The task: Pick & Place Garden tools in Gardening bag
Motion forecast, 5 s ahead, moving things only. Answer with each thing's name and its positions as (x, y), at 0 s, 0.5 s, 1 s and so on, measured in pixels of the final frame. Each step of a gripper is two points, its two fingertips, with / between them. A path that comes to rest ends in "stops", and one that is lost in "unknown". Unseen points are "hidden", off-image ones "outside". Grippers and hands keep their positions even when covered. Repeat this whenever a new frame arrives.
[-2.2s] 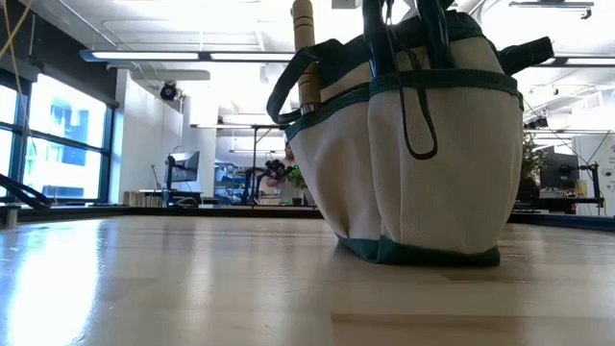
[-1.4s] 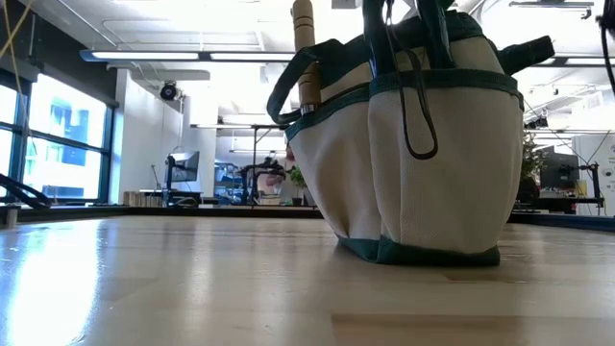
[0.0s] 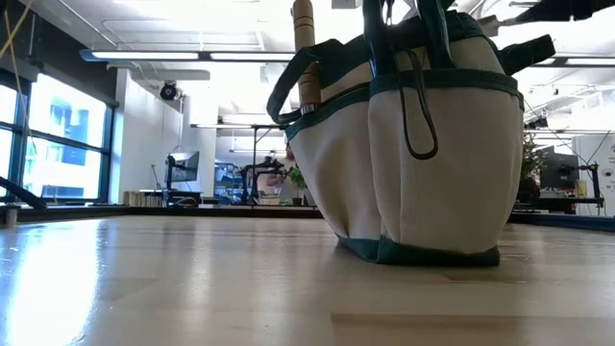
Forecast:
garden trowel with wooden handle: hidden hidden hidden hidden (607, 52) (594, 16) (567, 18) (530, 40) (499, 63) (502, 87) (498, 108)
right gripper: (479, 23)/(494, 27) (552, 54)/(559, 61) outside outside outside outside outside outside (496, 37)/(523, 38) (499, 57)/(524, 60) (495, 86)/(516, 91)

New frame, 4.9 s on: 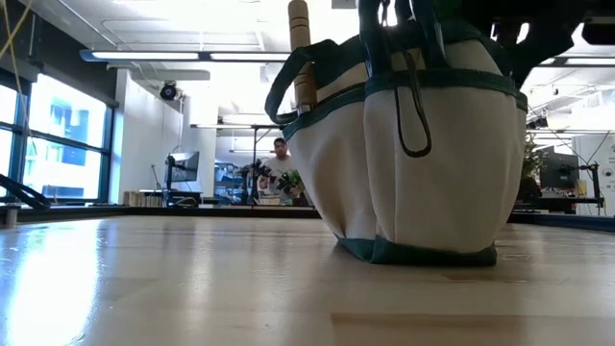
right gripper: (496, 85)/(515, 88) (494, 94)/(519, 100) (492, 101)/(522, 109) outside outside outside outside outside outside (529, 113)/(542, 123) (520, 120)/(534, 126)
left gripper: outside outside outside outside outside outside outside (162, 28)/(171, 36) (151, 50)/(165, 59) (130, 62)/(145, 70) (113, 63)/(125, 69)

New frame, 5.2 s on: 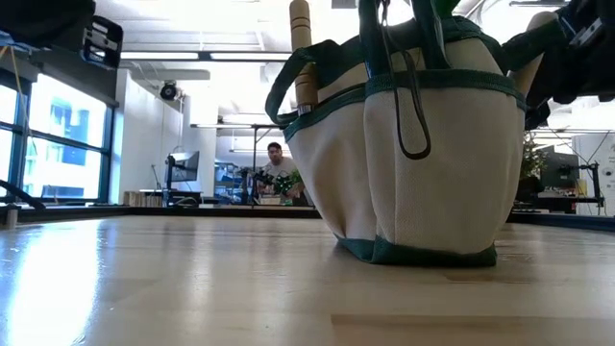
right gripper: (515, 123)/(530, 127) (515, 129)/(530, 133) (515, 135)/(531, 138) (515, 142)/(532, 146) (515, 141)/(532, 145) (515, 138)/(532, 142) (515, 133)/(531, 137) (515, 127)/(531, 131) stops
left gripper: (108, 63)/(117, 67) (106, 103)/(116, 107) (103, 110)/(114, 110) (102, 117)/(113, 117) (102, 113)/(114, 113) (105, 105)/(116, 109) (107, 100)/(117, 106) stops

